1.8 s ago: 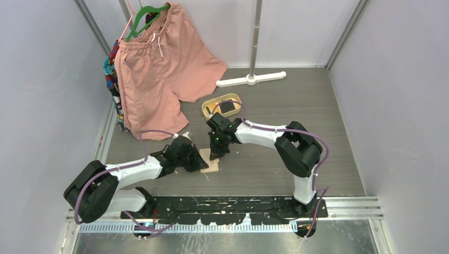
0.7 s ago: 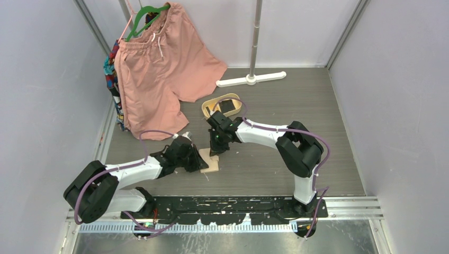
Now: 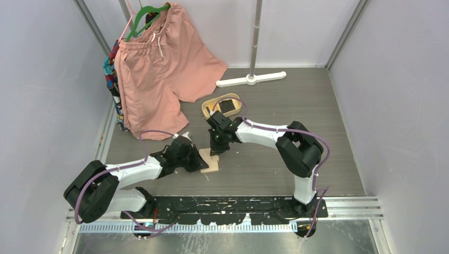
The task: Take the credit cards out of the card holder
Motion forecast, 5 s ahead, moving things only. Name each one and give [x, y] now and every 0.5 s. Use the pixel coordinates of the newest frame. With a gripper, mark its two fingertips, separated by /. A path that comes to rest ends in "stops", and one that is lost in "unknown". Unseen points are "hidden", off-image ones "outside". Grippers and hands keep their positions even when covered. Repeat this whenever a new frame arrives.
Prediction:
tan card holder: [209, 160] [209, 160] [209, 160] [209, 160] [209, 160] [209, 160] [209, 160] [212, 160] [213, 155] [209, 151] [208, 152]
robot's left gripper: [208, 166]/[208, 166] [208, 166]/[208, 166] [208, 166]/[208, 166] [208, 166]/[208, 166] [208, 165]/[208, 165] [208, 165]/[208, 165] [207, 165]/[207, 165] [208, 164]/[208, 164] [208, 156]/[208, 156] stops
robot's right gripper: [212, 154]/[212, 154] [212, 155]/[212, 155] [212, 155]/[212, 155] [212, 154]/[212, 154] [210, 155]/[210, 155] [209, 155]/[209, 155] [209, 156]/[209, 156] [211, 163]/[211, 163] [221, 160]/[221, 160] [217, 145]/[218, 145] [211, 149]/[211, 149]

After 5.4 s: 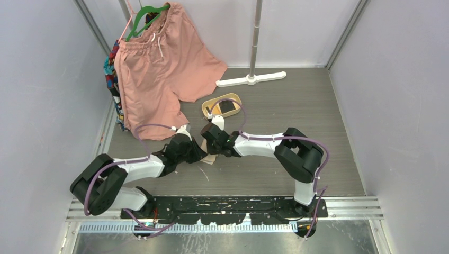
robot's left gripper: [206, 154]/[206, 154] [207, 153]/[207, 153] [207, 153]/[207, 153] [207, 153]/[207, 153] [208, 152]/[208, 152] [210, 152]/[210, 152] [209, 151]/[209, 151] [207, 150]/[207, 150] [196, 142]/[199, 141] [192, 146]/[198, 145] [187, 162]/[192, 159]
robot's right gripper: [210, 148]/[210, 148] [212, 144]/[212, 144] [213, 143]/[213, 143] [212, 143]/[212, 143] [210, 143]/[211, 143] [210, 143]/[210, 143] [213, 153]/[214, 153] [208, 152]/[227, 151] [221, 139]/[242, 139] [219, 152]/[233, 154] [205, 144]/[223, 141]

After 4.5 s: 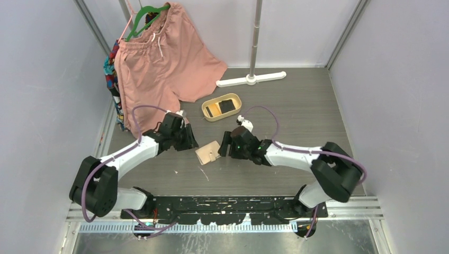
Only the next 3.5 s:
robot's left gripper: [192, 147]/[198, 145] [187, 163]/[192, 160] [191, 163]/[192, 163] [198, 160]/[198, 160] [203, 158]/[203, 158] [202, 159]/[202, 159] [183, 161]/[196, 155] [164, 128]/[185, 127]
robot's right gripper: [219, 152]/[233, 153] [205, 144]/[222, 141] [214, 147]/[228, 145] [225, 146]/[225, 146] [225, 147]/[225, 147] [225, 148]/[228, 147] [233, 116]/[253, 117] [244, 118]/[263, 121]

